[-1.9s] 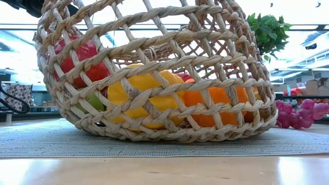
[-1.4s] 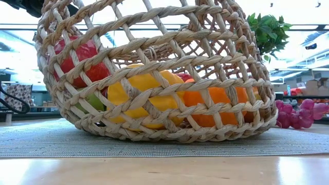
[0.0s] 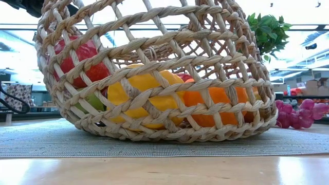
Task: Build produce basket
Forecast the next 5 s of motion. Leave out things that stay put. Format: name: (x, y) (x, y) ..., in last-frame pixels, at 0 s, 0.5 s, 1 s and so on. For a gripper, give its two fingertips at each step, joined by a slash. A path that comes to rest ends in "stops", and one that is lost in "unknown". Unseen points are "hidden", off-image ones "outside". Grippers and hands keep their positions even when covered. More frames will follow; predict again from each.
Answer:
dark red apple: hidden hidden (126, 26) (134, 39) (133, 32) (132, 25) (122, 10) (123, 17) (124, 28) (123, 43) (123, 58)
right gripper: outside outside (114, 18)/(147, 28) (123, 29)/(155, 38) (120, 21)/(159, 34) (120, 12)/(159, 29) (111, 0)/(150, 20) (107, 0)/(154, 22) (111, 1)/(157, 21) (124, 2)/(160, 13) (137, 3)/(163, 6)

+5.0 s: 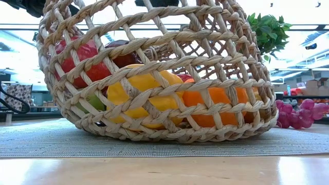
bunch of purple grapes: (298, 114) (298, 114) (298, 114) (298, 114) (298, 114) (298, 114) (298, 114) (298, 114) (295, 114) (288, 113) (265, 112)
right gripper: (137, 3)/(163, 6) outside outside outside (255, 45)/(261, 47) (256, 55)/(263, 59) (262, 82)/(272, 85) (264, 108)/(277, 107) (263, 113)/(276, 111) (262, 110)/(272, 109) (248, 100)/(258, 102)

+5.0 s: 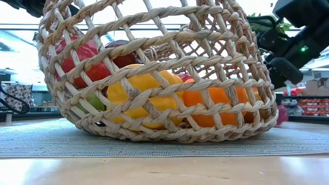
bunch of purple grapes: (265, 112) (264, 112) (263, 113) (263, 113) (263, 113) (255, 107) (247, 102) (239, 91) (228, 57) (214, 13) hidden
right gripper: (248, 100)/(258, 102) (245, 103)/(257, 105) (244, 105)/(257, 108) (245, 108)/(257, 110) (246, 110)/(257, 113) (241, 104)/(251, 107) (236, 98)/(245, 101) (231, 85)/(239, 88) (222, 46)/(232, 50) (211, 1)/(221, 4) outside

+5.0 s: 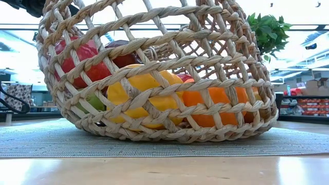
bunch of purple grapes: hidden hidden hidden (119, 13) (117, 19) (114, 27) (116, 35) (133, 39) (148, 43) stops
right gripper: outside outside outside (126, 0)/(170, 5) outside outside outside outside (252, 20)/(277, 31) (250, 41)/(276, 50) (255, 66)/(283, 76)

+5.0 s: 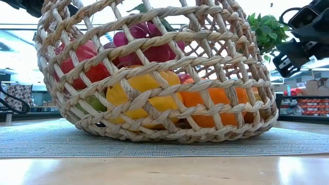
left gripper: (78, 12)/(68, 7) (76, 14)/(61, 10) (64, 41)/(45, 42) stops

